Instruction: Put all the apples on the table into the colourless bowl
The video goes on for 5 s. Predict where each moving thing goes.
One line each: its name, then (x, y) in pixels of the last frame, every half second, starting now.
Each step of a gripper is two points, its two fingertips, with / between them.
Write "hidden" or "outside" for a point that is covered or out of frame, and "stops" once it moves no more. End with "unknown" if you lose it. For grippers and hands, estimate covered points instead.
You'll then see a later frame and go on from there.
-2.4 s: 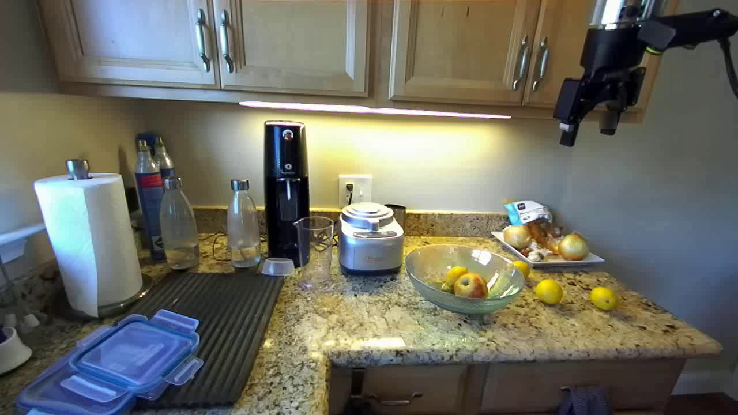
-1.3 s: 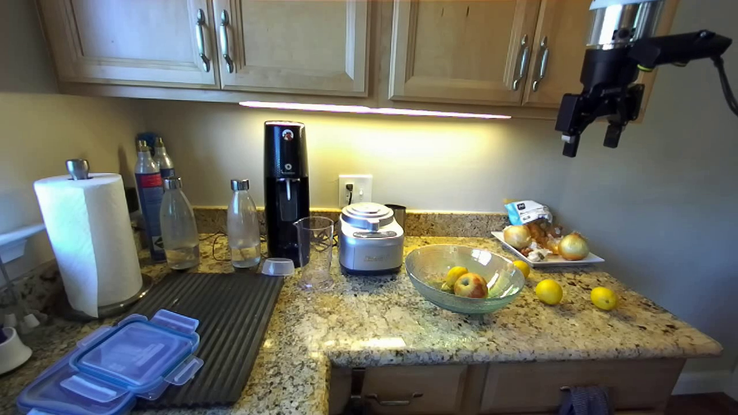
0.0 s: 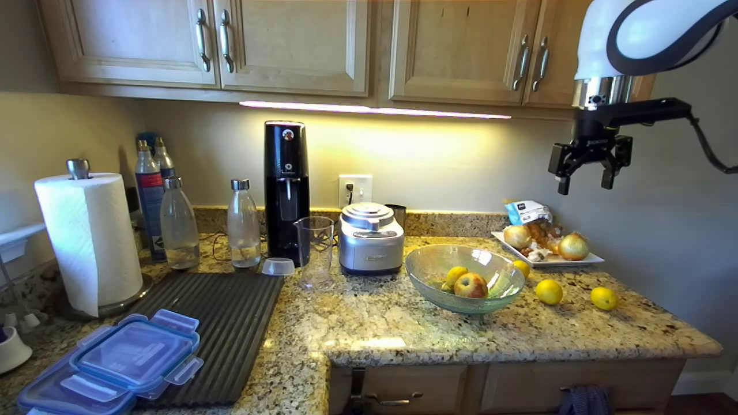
gripper: (604, 187)/(564, 193) (608, 193)/(574, 197) (609, 209)/(574, 211) (610, 214)/(575, 216) (612, 224)/(577, 225) (626, 233)/(589, 232) (633, 253)/(595, 251) (635, 267)/(595, 264) (634, 269)/(594, 265) (632, 287)/(593, 280) (630, 296)/(591, 287)

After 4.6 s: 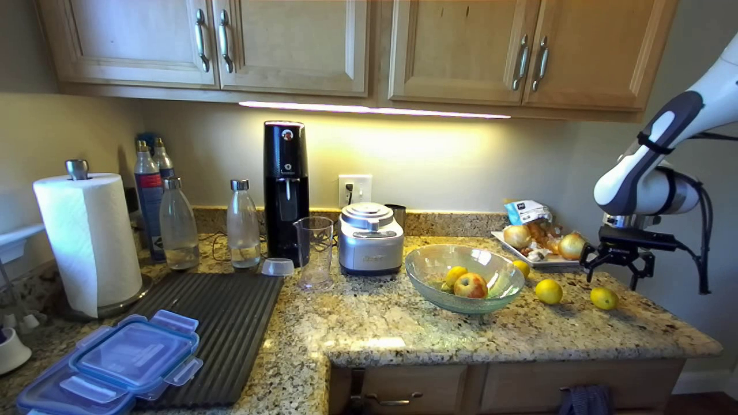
yellow round fruit: (603, 299) (603, 299) (603, 299) (604, 299) (604, 299) (604, 299) (603, 296) (600, 291) (587, 263) (559, 258) (525, 266)
gripper: (631, 289)/(592, 282) (631, 297)/(592, 289) (631, 303)/(592, 295) (630, 305)/(592, 297) (631, 309)/(592, 301) (620, 309)/(592, 303) (615, 307)/(591, 302) (612, 299)/(589, 295) (597, 269)/(575, 265) (565, 264)/(545, 262) (529, 272)/(510, 272)

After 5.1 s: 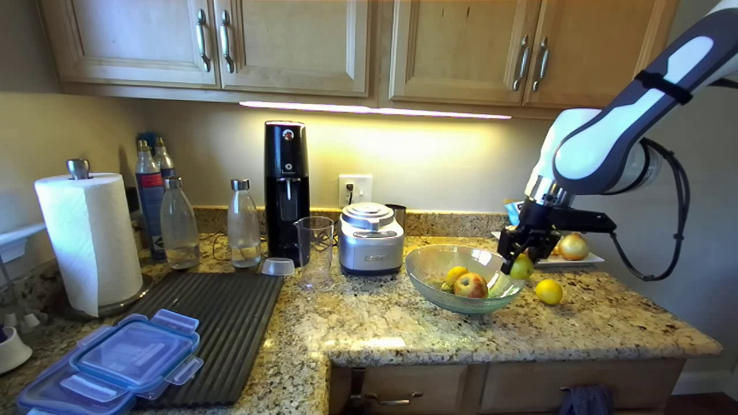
yellow round fruit: (520, 267) (483, 275) (450, 278) (439, 282) stops
gripper: (524, 272)/(506, 273) (485, 278)/(470, 281) (454, 279)/(439, 283) (464, 260)/(442, 266) (494, 235)/(469, 241) (525, 227)/(497, 234) (566, 227)/(534, 233) (576, 231)/(544, 235) (571, 239)/(539, 243) (573, 259)/(539, 261) (566, 276)/(531, 273)

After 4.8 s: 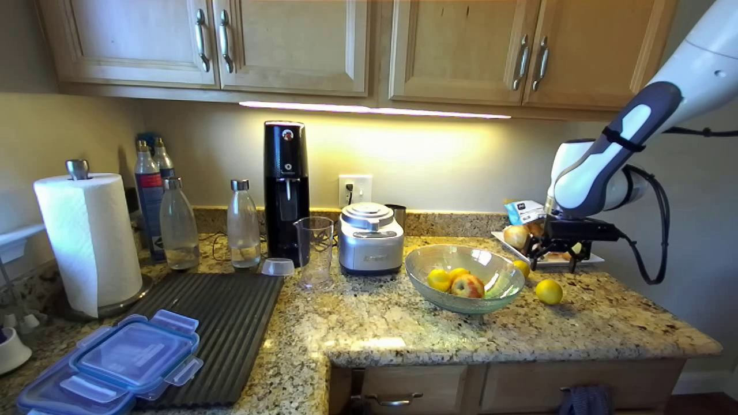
yellow round fruit: (549, 292) (549, 292) (549, 292) (551, 292) (551, 292) (544, 276) (530, 247) (510, 234) (496, 244) (490, 261) (486, 272)
gripper: (569, 272)/(535, 270) (565, 282)/(530, 278) (568, 292)/(533, 287) (564, 297)/(538, 293) (562, 297)/(539, 293) (555, 283)/(533, 279) (541, 250)/(519, 247) (516, 236)/(496, 234) (500, 246)/(481, 245) (495, 263)/(478, 264) (490, 268)/(472, 271)

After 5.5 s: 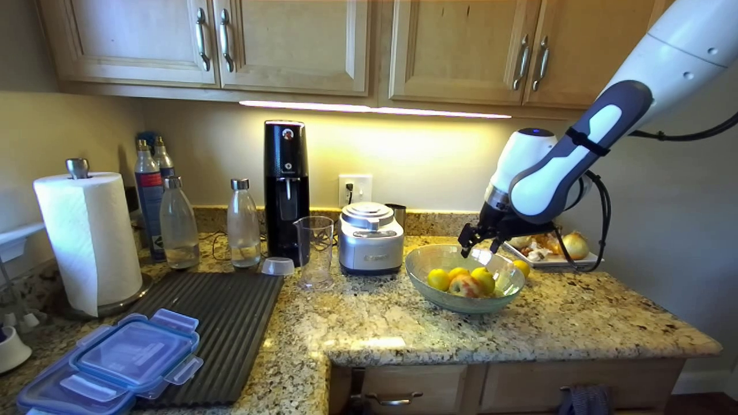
yellow round fruit: (519, 270) (519, 270) (519, 270) (519, 270) (519, 270) (519, 270) (519, 269) (520, 268) (516, 255) (511, 239) (497, 225)
gripper: (491, 252)/(465, 256) (507, 226)/(480, 228) (533, 230)/(503, 230) (540, 248)/(508, 246) (540, 258)/(508, 255) (538, 269)/(507, 265) (536, 274)/(506, 269) (529, 274)/(511, 271) (528, 270)/(510, 266) (522, 247)/(505, 243) (504, 228)/(487, 225)

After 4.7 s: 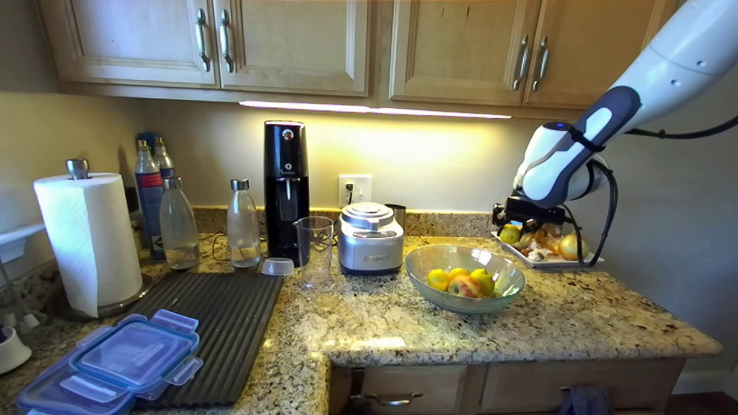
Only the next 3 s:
yellow round fruit: (510, 234) (490, 222) (469, 239) (469, 266) stops
gripper: (517, 239)/(500, 235) (496, 225)/(478, 223) (474, 242)/(458, 242) (473, 266)/(457, 269) (475, 257)/(453, 261) (491, 235)/(464, 240) (507, 223)/(480, 227)

